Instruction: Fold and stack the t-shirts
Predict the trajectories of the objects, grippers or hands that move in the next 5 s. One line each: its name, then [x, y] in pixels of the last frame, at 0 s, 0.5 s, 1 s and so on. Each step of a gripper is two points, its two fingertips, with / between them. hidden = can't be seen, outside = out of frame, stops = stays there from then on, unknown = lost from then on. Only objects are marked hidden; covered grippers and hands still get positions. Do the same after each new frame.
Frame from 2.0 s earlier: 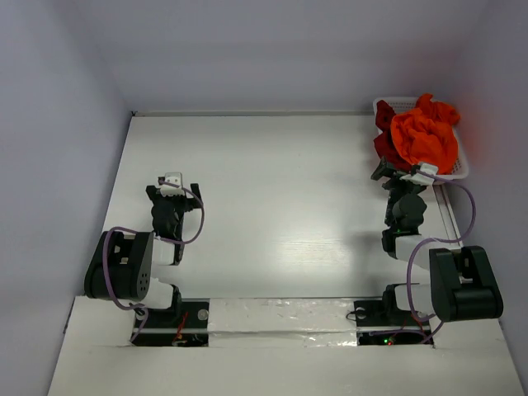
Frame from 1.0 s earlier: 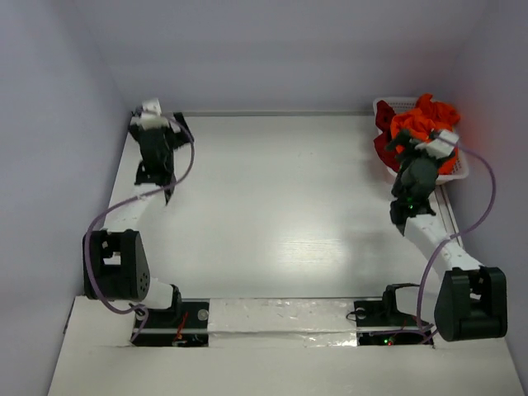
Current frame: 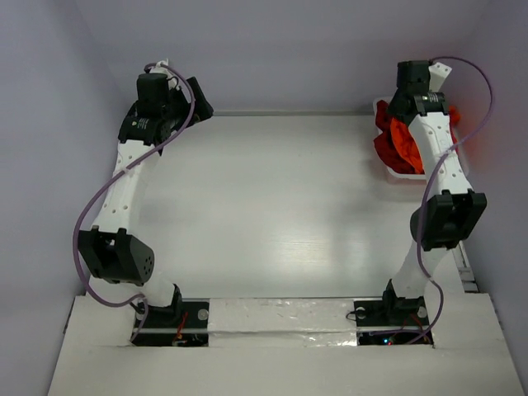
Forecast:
orange t-shirt: [426, 134] [426, 134] [426, 134] [425, 135] [424, 136] [421, 133] [373, 137] [304, 160] [294, 183] [285, 207] [279, 221]
robot's left gripper: [183, 120]/[213, 108] [192, 124]/[221, 113] [197, 124]/[226, 114] [202, 126]/[231, 116] [202, 131]/[231, 121] [209, 137]/[237, 128] [226, 159]/[254, 152] [215, 180]/[243, 171] [209, 176]/[237, 165] [209, 171]/[238, 159] [211, 171]/[240, 160]
robot's right gripper: [405, 112]/[423, 121] [416, 147]/[432, 155] [411, 142]/[427, 149] [411, 136]/[423, 142] [416, 140]/[417, 140] [418, 134]/[418, 134] [358, 79]/[358, 79] [308, 95]/[308, 95] [275, 117]/[275, 117] [277, 123]/[277, 123] [308, 120]/[308, 120]

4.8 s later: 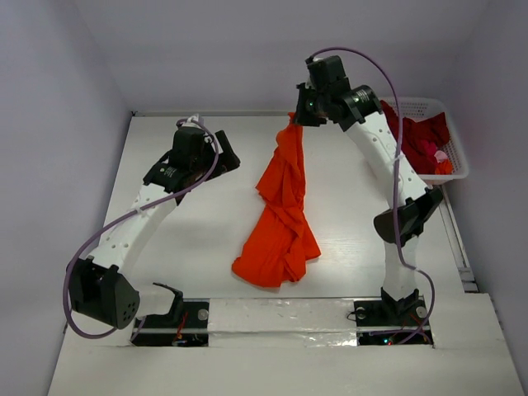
robot's left gripper: [210, 171]/[239, 160] [212, 172]/[241, 161] [208, 170]/[236, 158] [207, 170]/[235, 157] [205, 173]/[234, 160] [194, 171]/[223, 157] [184, 169]/[212, 153] [185, 172]/[213, 156] [187, 172]/[215, 156] stops
robot's right gripper: [296, 119]/[296, 119] [303, 127]/[331, 130] [270, 159]/[294, 153] [267, 187]/[288, 177] [251, 186]/[271, 176] [253, 194]/[269, 185] [254, 192]/[270, 183] [258, 189]/[268, 185] stops

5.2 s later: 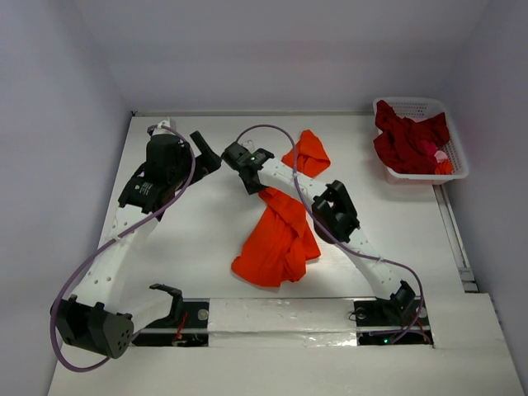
orange t-shirt: [281, 220] [281, 219] [280, 219] [280, 219] [280, 219] [280, 219] [280, 222] [278, 213] [279, 203] stops
robot's left gripper: [192, 173]/[220, 158] [194, 173]/[221, 158] [197, 174]/[224, 159] [198, 174]/[225, 159] [198, 174]/[225, 159] [198, 173]/[225, 158] [199, 174]/[225, 159] [207, 198]/[233, 185] [229, 229]/[256, 223] [262, 252]/[290, 259] [266, 256]/[297, 262]
robot's right gripper: [259, 189]/[266, 186] [259, 188]/[260, 188] [253, 189]/[259, 186] [249, 188]/[257, 185] [253, 189]/[257, 187] [256, 188]/[256, 188] [264, 142]/[264, 142] [276, 101]/[276, 101] [292, 84]/[292, 84] [291, 85]/[291, 85] [290, 91]/[290, 91]

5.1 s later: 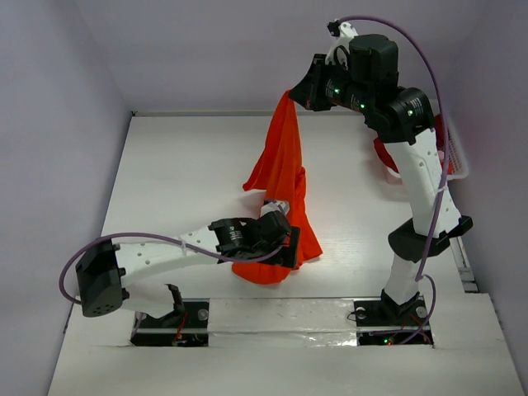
orange t-shirt: [279, 207] [280, 206] [280, 205] [280, 205] [280, 205] [286, 192] [264, 186] [277, 155] [274, 173] [272, 200] [287, 234]
robot's left gripper: [266, 256]/[296, 261] [272, 252]/[299, 257] [276, 249]/[295, 252] [277, 251]/[290, 253] [281, 251]/[283, 252] [241, 200]/[244, 200] [194, 174]/[196, 173] [148, 128]/[151, 127] [129, 131]/[131, 130] [136, 162]/[138, 161] [131, 185]/[132, 185]
robot's right gripper: [290, 91]/[290, 91] [292, 90]/[292, 90] [292, 90]/[292, 90] [293, 89]/[293, 89] [294, 89]/[294, 89] [332, 81]/[332, 81] [343, 73]/[343, 73] [397, 59]/[397, 59] [408, 74]/[408, 74] [442, 122]/[442, 122] [461, 174]/[461, 174]

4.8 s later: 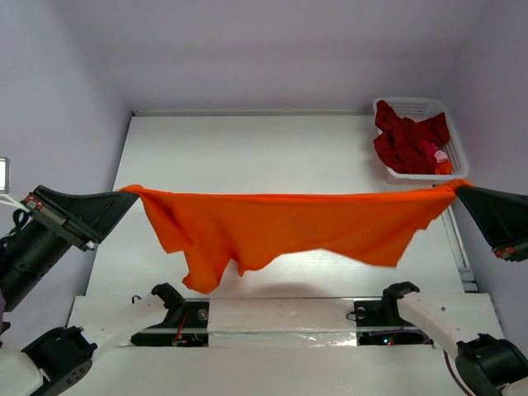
orange t-shirt: [285, 224] [293, 254] [276, 202] [254, 179] [259, 241] [287, 304] [274, 258] [270, 240] [269, 231] [268, 225] [268, 224]
robot's left gripper: [138, 186]/[139, 186] [183, 162]/[185, 161] [207, 130]/[210, 128] [181, 113]/[183, 112] [129, 198]/[130, 200] [174, 214]/[175, 214] [198, 175]/[200, 174] [205, 158]/[207, 157] [206, 150]/[208, 149] [208, 145]/[210, 144] [210, 151]/[212, 150]
robot's right gripper: [465, 173]/[465, 173] [409, 149]/[409, 149] [360, 127]/[360, 127] [366, 102]/[366, 102] [444, 195]/[444, 195] [421, 228]/[421, 228] [357, 170]/[357, 170] [331, 151]/[331, 151] [320, 143]/[320, 143] [309, 124]/[309, 124] [305, 127]/[305, 127]

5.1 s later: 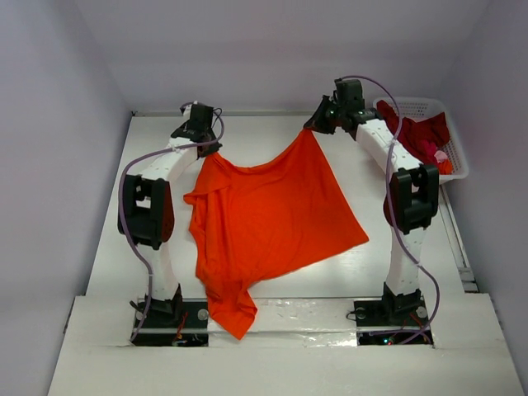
robot's left gripper: [211, 150]/[213, 149] [215, 156]/[217, 155] [207, 165]/[230, 155] [234, 168]/[248, 163] [226, 181]/[240, 177] [225, 183]/[237, 179] [227, 185]/[237, 182] [231, 180]/[236, 178] [232, 178]/[234, 178] [220, 177]/[221, 176] [192, 165]/[194, 164]
robot's right gripper: [306, 125]/[306, 125] [314, 132]/[314, 132] stops

